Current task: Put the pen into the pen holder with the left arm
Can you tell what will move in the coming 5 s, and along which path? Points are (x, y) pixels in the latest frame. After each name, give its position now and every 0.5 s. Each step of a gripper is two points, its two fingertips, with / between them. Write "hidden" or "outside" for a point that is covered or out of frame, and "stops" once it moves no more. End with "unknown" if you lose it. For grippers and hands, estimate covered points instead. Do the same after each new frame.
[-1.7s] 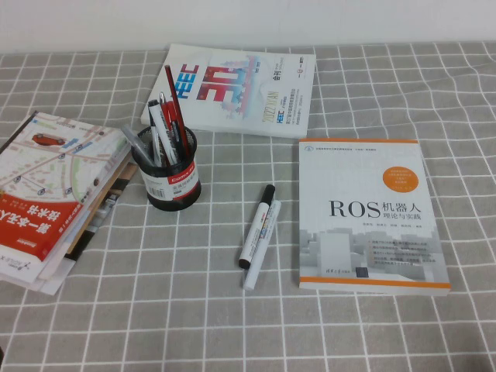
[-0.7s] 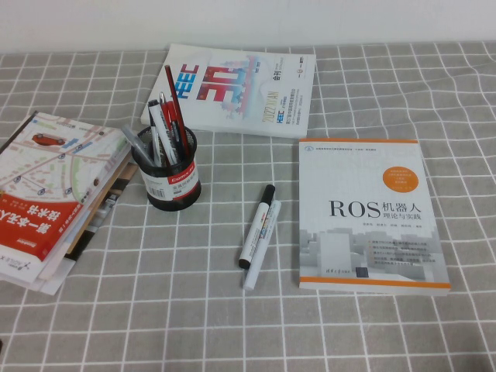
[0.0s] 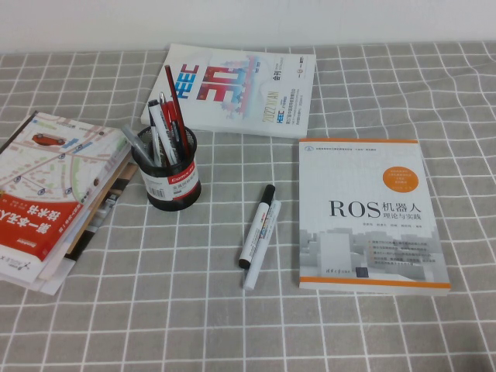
white marker with black cap: (257, 226) (257, 226) (257, 226) (257, 226) (257, 226) (257, 226) (257, 226) (257, 226) (250, 224) (251, 191) (254, 149)
black robot gripper: outside outside (81, 232)/(85, 238) (162, 223)/(167, 229) (230, 220)/(238, 225) (249, 217)/(262, 223) (246, 219)/(266, 227) (236, 225)/(261, 236) (240, 227)/(256, 236) (243, 192)/(257, 200) (245, 148)/(259, 156)

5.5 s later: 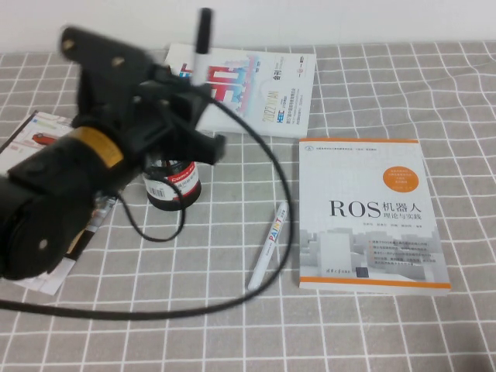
white marker with black cap: (198, 81) (176, 92) (166, 103) (166, 111) (172, 114) (177, 127) (182, 140) (184, 146) stops
black robot gripper: (190, 95)/(205, 98) (169, 103)/(185, 104) (160, 111)/(176, 112) (160, 117)/(176, 117) (152, 117)/(168, 117) (93, 128)/(108, 128) (34, 138)/(47, 140) (16, 201)/(28, 203) (21, 279)/(33, 281) (6, 276)/(18, 277) (3, 339)/(15, 339)

